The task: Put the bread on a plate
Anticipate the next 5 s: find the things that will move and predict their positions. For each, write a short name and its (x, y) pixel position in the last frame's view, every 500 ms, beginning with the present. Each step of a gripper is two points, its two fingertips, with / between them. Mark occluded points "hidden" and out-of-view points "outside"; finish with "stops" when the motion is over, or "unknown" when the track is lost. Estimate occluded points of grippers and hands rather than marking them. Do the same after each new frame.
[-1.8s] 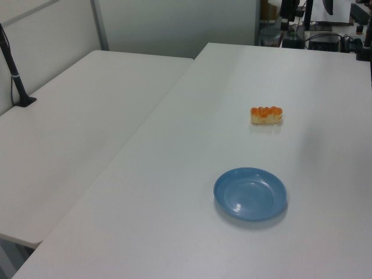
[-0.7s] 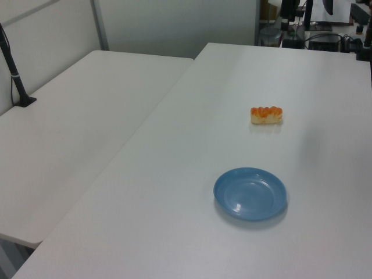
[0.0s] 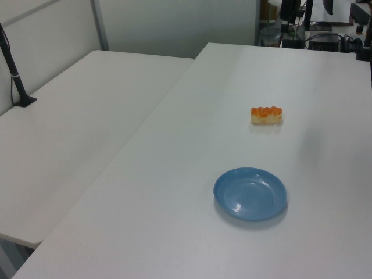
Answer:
bread roll: (266, 115) (266, 115) (266, 115) (266, 115) (266, 115) (266, 115) (266, 115) (266, 115) (267, 116) (267, 109) (265, 107)
gripper: (291, 24)/(284, 33) (291, 24)/(284, 33) (291, 25)/(284, 34) (291, 28)/(286, 37) (281, 53)/(279, 63) (265, 83)/(263, 94) (270, 99)/(268, 111) (267, 105)/(264, 117) (266, 111)/(263, 122) (264, 110)/(262, 117) (265, 100)/(265, 107)

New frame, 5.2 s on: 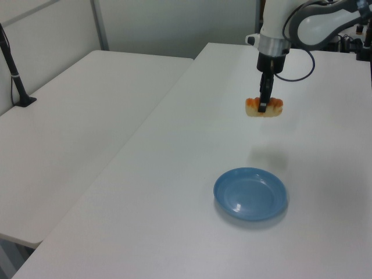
bread roll: (264, 108) (262, 133) (257, 155) (254, 175) (248, 187) (243, 191) stops
gripper: (262, 105)/(261, 112) (261, 132)/(259, 141) (257, 153)/(250, 162) (254, 171)/(247, 181) (248, 181)/(241, 192) (250, 176)/(237, 195) (246, 160)/(231, 177) (277, 81)/(261, 97) (300, 28)/(290, 39) (302, 21)/(291, 30) (283, 28)/(272, 37)

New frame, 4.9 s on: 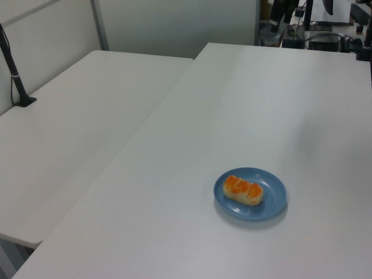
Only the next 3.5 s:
gripper: (286, 24)/(274, 33) (281, 31)/(270, 40) (282, 31)/(272, 41) (283, 30)/(273, 40) (285, 30)/(276, 40) stops

